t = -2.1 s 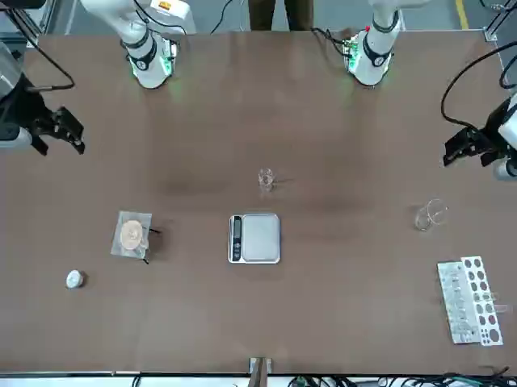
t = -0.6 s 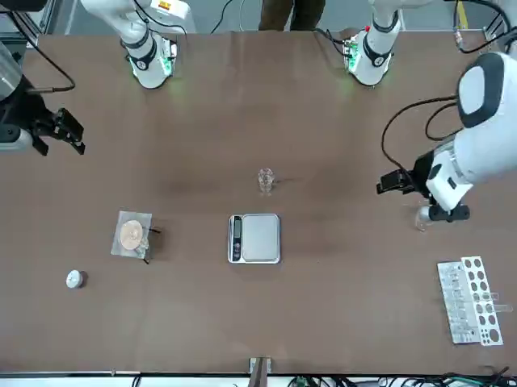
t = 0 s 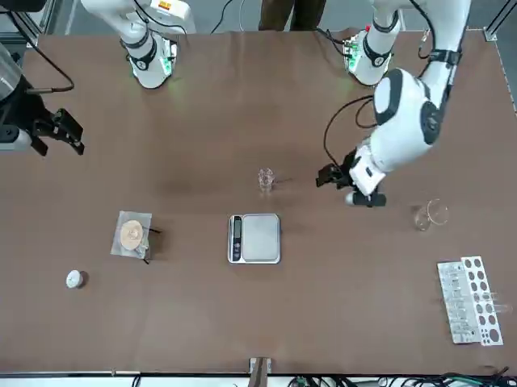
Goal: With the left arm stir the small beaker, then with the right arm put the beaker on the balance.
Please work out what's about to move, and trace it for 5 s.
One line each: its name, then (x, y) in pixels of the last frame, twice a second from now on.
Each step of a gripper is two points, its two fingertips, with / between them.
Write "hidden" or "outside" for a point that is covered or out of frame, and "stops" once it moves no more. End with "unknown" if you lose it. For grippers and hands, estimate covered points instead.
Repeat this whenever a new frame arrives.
right gripper: (317, 186)/(318, 178) (294, 171)/(295, 162) (288, 173)/(290, 164) (282, 173)/(284, 165) (278, 174)/(279, 165) (276, 175)/(277, 166) (274, 174)/(275, 165) stops

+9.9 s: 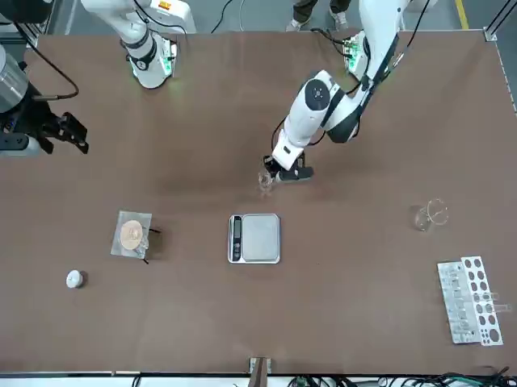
right gripper: (271, 173)/(269, 172) (270, 173)/(268, 171) (267, 168)/(265, 167) (266, 164)/(263, 164) (267, 167)/(264, 166) (264, 168)/(261, 168) (261, 164)/(258, 163) (263, 167)/(261, 166) stops

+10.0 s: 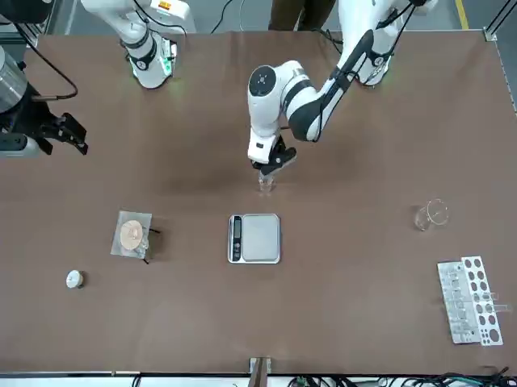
glass stirring rod: (265, 177) (263, 177) (270, 171) (277, 165) (299, 166) (357, 174) (418, 174) (438, 179) (448, 186) (458, 193) (462, 198)
left gripper: (86, 154)/(50, 154) (86, 154)/(50, 154) (86, 154)/(50, 154) (86, 154)/(50, 154) (86, 155)/(50, 155) (86, 156)/(50, 156) (86, 158)/(50, 158) (108, 159)/(74, 167) (135, 160)/(104, 178) (163, 162)/(135, 190) (183, 174)/(163, 206)
right gripper: (265, 171)/(263, 170) (263, 171)/(260, 170) (270, 165)/(267, 165) (277, 160)/(274, 159) (300, 161)/(298, 160) (360, 169)/(358, 167) (422, 170)/(420, 167) (443, 175)/(442, 172) (454, 182)/(453, 179) (466, 190)/(464, 186) (470, 194)/(468, 191)

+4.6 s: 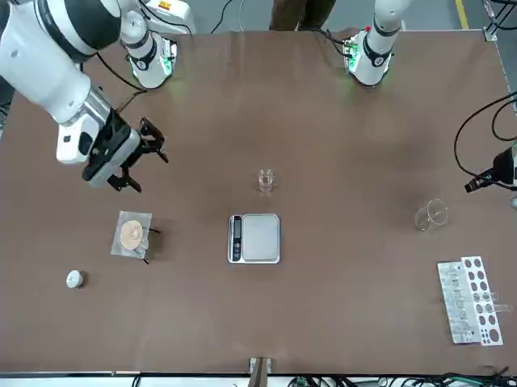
glass stirring rod: (460, 194) (463, 199) (462, 203) (453, 208) (443, 213) (438, 215) (437, 216) (437, 217) (437, 217) (435, 218) (433, 219)
left gripper: (168, 162)/(141, 192) (187, 176)/(168, 209) (206, 186)/(194, 221) (221, 178)/(211, 211) (236, 170)/(228, 200) (243, 166)/(237, 195) (245, 164)/(240, 192) (248, 165)/(243, 193) (252, 169)/(247, 197) (255, 170)/(250, 198) (259, 169)/(254, 197)
right gripper: (468, 191)/(466, 188) (470, 195)/(468, 192) (470, 199)/(468, 196) (461, 205)/(459, 201) (451, 210)/(450, 207) (447, 213)/(446, 209) (446, 214)/(445, 211) (446, 215)/(445, 211) (446, 216)/(445, 211) (455, 210)/(454, 204) (469, 200)/(466, 193)

